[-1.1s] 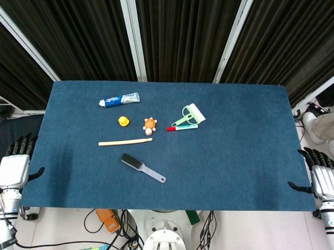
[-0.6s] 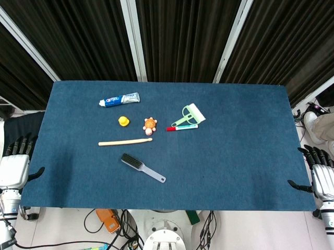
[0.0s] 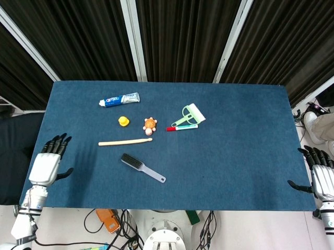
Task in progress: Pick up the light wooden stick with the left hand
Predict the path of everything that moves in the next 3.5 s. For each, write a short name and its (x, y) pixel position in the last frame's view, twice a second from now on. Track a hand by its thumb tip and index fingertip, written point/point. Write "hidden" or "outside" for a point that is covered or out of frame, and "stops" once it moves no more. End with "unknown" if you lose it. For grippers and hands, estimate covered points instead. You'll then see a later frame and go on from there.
left robot hand: (73, 169)/(71, 137) (106, 159)/(110, 130) (123, 152)/(129, 129) (128, 148)/(133, 132) (130, 145)/(132, 136) (129, 144)/(131, 137) (128, 144)/(129, 137) (125, 140)/(126, 133)

